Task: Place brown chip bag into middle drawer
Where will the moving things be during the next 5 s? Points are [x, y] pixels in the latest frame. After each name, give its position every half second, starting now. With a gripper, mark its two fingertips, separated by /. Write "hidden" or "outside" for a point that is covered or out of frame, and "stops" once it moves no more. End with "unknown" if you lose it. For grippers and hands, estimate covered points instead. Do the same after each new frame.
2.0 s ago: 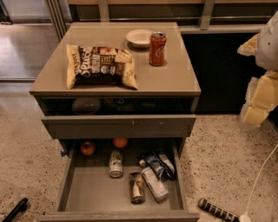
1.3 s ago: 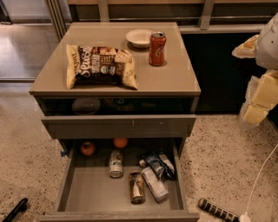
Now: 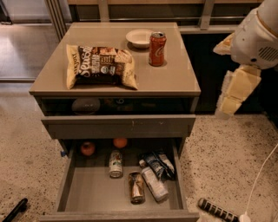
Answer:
robot gripper: [222, 117]/[214, 51] [194, 103]/[189, 39] [177, 93]/[177, 33] [162, 85]/[168, 29] [141, 74]/[146, 21] [136, 73]/[141, 20] [120, 67]/[126, 17] [107, 60]/[114, 13] [95, 53]/[102, 9] [92, 51]/[102, 10] [89, 59]/[97, 19]

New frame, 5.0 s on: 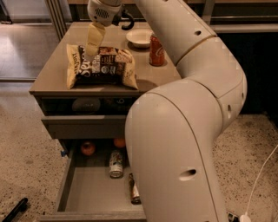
brown chip bag: [101, 66] [101, 66] [101, 66] [101, 66] [101, 66] [101, 68] [100, 69] [100, 68] [100, 68] [103, 69] [110, 71]
robot gripper: [89, 59]/[97, 19] [86, 66]/[95, 26] [84, 73]/[93, 33] [83, 79]/[92, 40] [81, 86]/[90, 47] [81, 85]/[90, 51] [82, 83]/[90, 55] [84, 80]/[89, 64] [85, 77]/[88, 68] [88, 78]/[91, 71] [96, 83]/[99, 76]

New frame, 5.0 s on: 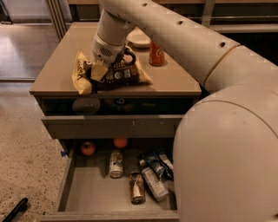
brown chip bag: [110, 71] [127, 78] [131, 77] [149, 81] [156, 82] [161, 97] [162, 114] [156, 130] [149, 144] [148, 147] [144, 157]
robot gripper: [96, 83]/[99, 76] [112, 88]/[116, 81] [116, 85]/[120, 78] [131, 81]/[135, 74] [138, 82]/[142, 75] [144, 97]/[148, 90] [146, 114]/[150, 107] [142, 131]/[146, 123] [137, 144]/[141, 137] [136, 147]/[140, 140] [132, 157]/[136, 150]

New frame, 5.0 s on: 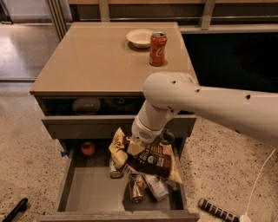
brown chip bag: [144, 157] [141, 170] [136, 172] [131, 173] [127, 183] [122, 183] [117, 183] [116, 193] [116, 193] [115, 193] [113, 195]
robot gripper: [132, 157]/[136, 150] [129, 170]/[132, 163] [123, 172]/[127, 165] [118, 173]/[122, 166] [116, 183]/[119, 176] [111, 183]/[114, 176] [106, 183]/[109, 176] [105, 193]/[109, 186] [105, 194]/[109, 188] [105, 196]/[108, 189] [103, 197]/[107, 191]

